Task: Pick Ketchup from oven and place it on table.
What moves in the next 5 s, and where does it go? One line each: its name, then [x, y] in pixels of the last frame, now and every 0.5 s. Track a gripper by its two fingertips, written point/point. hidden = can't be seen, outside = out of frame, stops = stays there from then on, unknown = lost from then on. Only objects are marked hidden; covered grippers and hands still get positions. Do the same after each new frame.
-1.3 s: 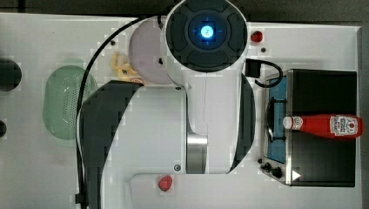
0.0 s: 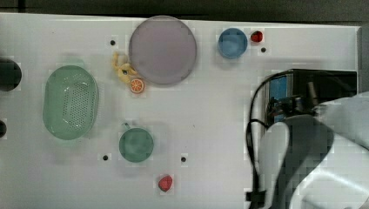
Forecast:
red ketchup bottle: hidden [326, 126] [329, 126] [332, 124] [323, 119] [291, 104] [219, 66] hidden [197, 98] [196, 106] hidden
gripper: [293, 148]/[283, 113] [344, 135]/[344, 99] [334, 145]/[334, 116] [335, 142]/[336, 113] [334, 136]/[336, 115] [299, 106]/[294, 82] [207, 83]/[193, 61] [186, 119]/[173, 104] [199, 110]/[188, 95] [203, 127]/[190, 109] [199, 91]/[182, 68]

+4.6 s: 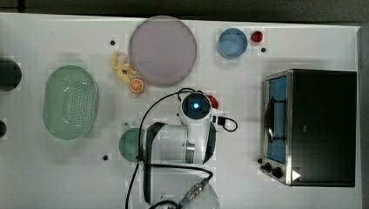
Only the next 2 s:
gripper: [201, 134]/[188, 116] [201, 94]/[182, 69] [210, 87]/[190, 58] [213, 106]/[188, 75] [219, 106]/[195, 72]

